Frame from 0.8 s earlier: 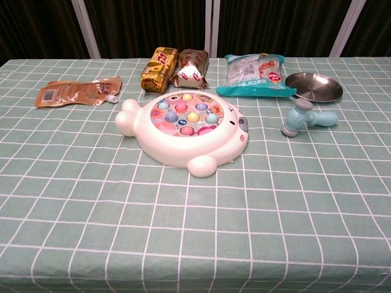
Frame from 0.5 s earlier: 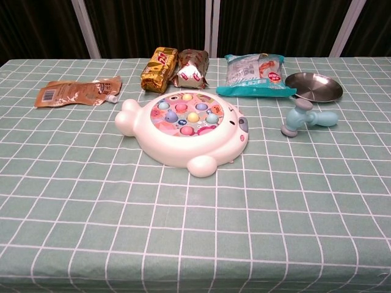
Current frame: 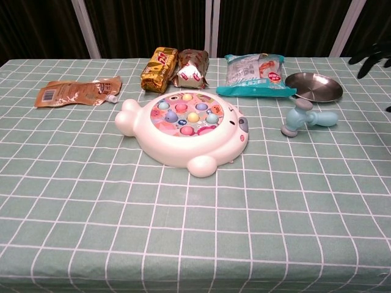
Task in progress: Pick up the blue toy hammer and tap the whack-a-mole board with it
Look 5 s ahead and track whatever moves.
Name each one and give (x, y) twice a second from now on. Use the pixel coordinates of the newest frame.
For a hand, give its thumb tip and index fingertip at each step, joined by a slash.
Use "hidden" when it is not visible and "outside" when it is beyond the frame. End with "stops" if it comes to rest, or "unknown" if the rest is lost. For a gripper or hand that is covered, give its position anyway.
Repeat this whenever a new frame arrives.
blue toy hammer: (307, 118) (307, 118) (307, 118) (307, 117) (306, 114) (307, 95) (264, 88) (231, 93) (223, 88) (218, 80) (203, 84)
five-fingered robot hand: (386, 110)/(349, 63) (332, 117)/(310, 93) (309, 122)/(296, 104) (308, 123)/(298, 104) (307, 120)/(299, 102) (305, 100)/(297, 82) (261, 93)/(249, 75) (228, 98)/(214, 79) (220, 94)/(207, 75) (214, 87)/(202, 68) (200, 90)/(186, 72)

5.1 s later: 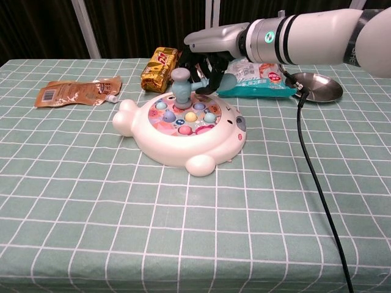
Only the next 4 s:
blue toy hammer: (200, 85) (186, 86) (183, 93) (250, 72) (289, 104) (283, 116) (285, 116) stops
five-fingered robot hand: (197, 92)/(183, 73) (183, 92)/(169, 73) (180, 100)/(166, 79) (247, 79)/(235, 60) (286, 110)/(277, 91) (281, 123)/(272, 103) (285, 125)/(274, 104) (288, 125)/(274, 106) (290, 122)/(271, 102)

